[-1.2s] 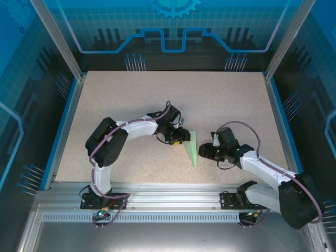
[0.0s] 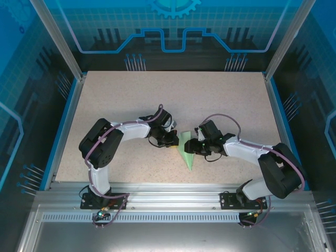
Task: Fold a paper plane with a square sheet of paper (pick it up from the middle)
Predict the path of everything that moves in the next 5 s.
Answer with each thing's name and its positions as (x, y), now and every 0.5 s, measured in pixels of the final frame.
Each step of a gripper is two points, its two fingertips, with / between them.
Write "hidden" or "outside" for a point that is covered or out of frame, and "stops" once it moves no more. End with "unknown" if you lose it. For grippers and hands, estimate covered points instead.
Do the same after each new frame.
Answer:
green folded paper plane: (186, 147) (186, 147) (185, 148) (184, 148) (182, 141) (180, 138) stops
robot's left gripper: (178, 146)/(178, 146) (177, 146)/(178, 146) (177, 145)/(178, 145) (177, 146)/(177, 146) (169, 142)/(174, 140) (152, 139)/(158, 136) (152, 139)/(158, 136) (152, 139)/(158, 136) (149, 134)/(155, 132) (132, 127)/(145, 123) (100, 127)/(117, 119)
robot's right gripper: (185, 149)/(193, 151) (184, 151)/(192, 152) (182, 153)/(191, 154) (185, 153)/(188, 153) (183, 146)/(184, 145) (180, 139)/(182, 139) (179, 141)/(183, 141) (179, 143)/(182, 143) (176, 138)/(184, 136) (191, 121)/(212, 118) (226, 127)/(245, 127)

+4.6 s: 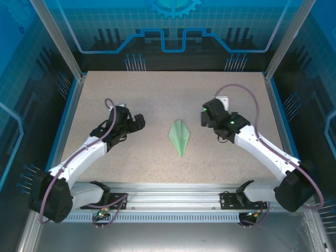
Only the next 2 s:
robot's left gripper: (123, 125)/(140, 119) (99, 127)/(117, 120) (102, 125)/(121, 121) (108, 118)/(125, 117) (108, 117)/(125, 116)
robot's right gripper: (207, 116)/(228, 116) (223, 125)/(242, 125) (216, 122)/(233, 119) stops

